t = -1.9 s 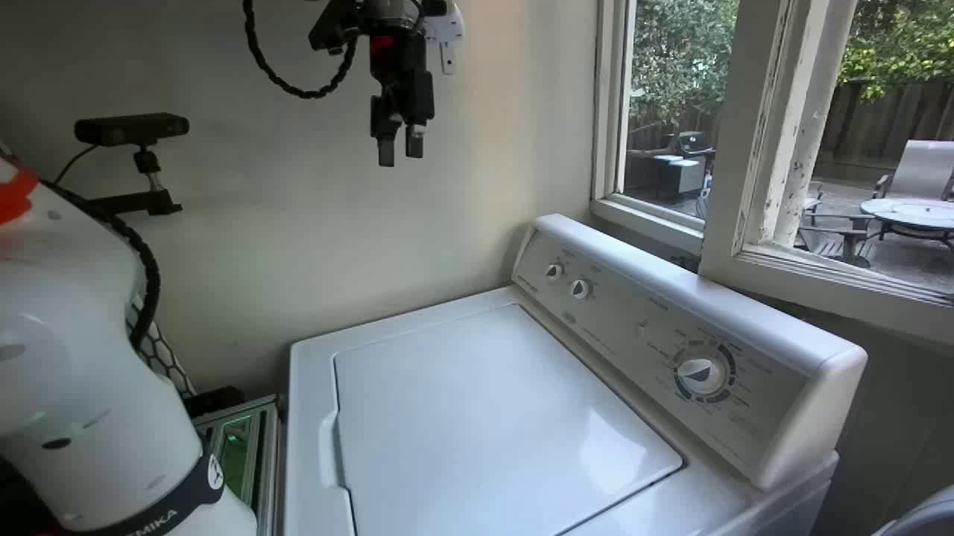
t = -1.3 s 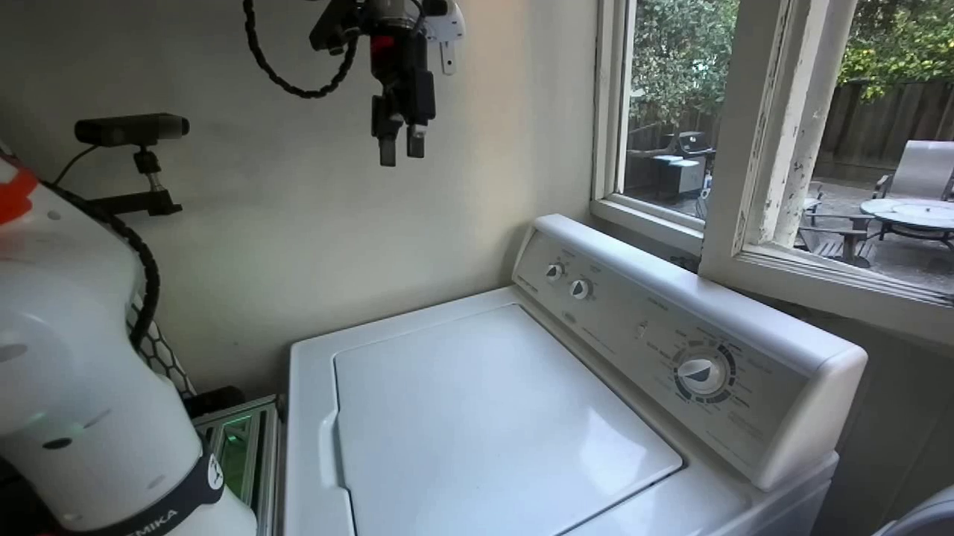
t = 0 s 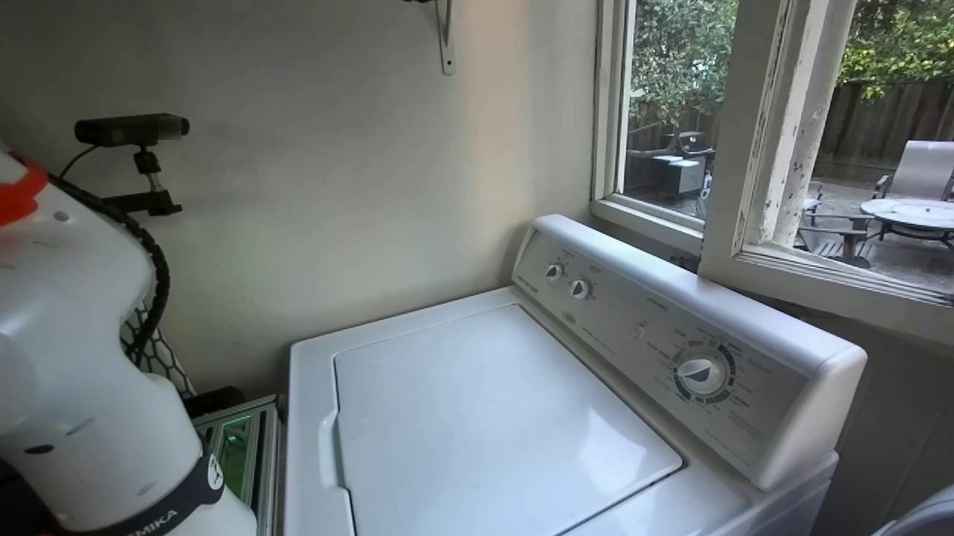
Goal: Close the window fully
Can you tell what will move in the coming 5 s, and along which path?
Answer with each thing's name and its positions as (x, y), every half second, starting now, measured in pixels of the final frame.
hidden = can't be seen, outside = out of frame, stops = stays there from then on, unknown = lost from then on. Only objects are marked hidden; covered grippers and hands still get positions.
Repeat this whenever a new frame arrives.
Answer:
white-framed window sash: (853, 152) (853, 152) (853, 152) (853, 152) (854, 151) (858, 148) (864, 146) (868, 144) (869, 144) (874, 142) (878, 141)

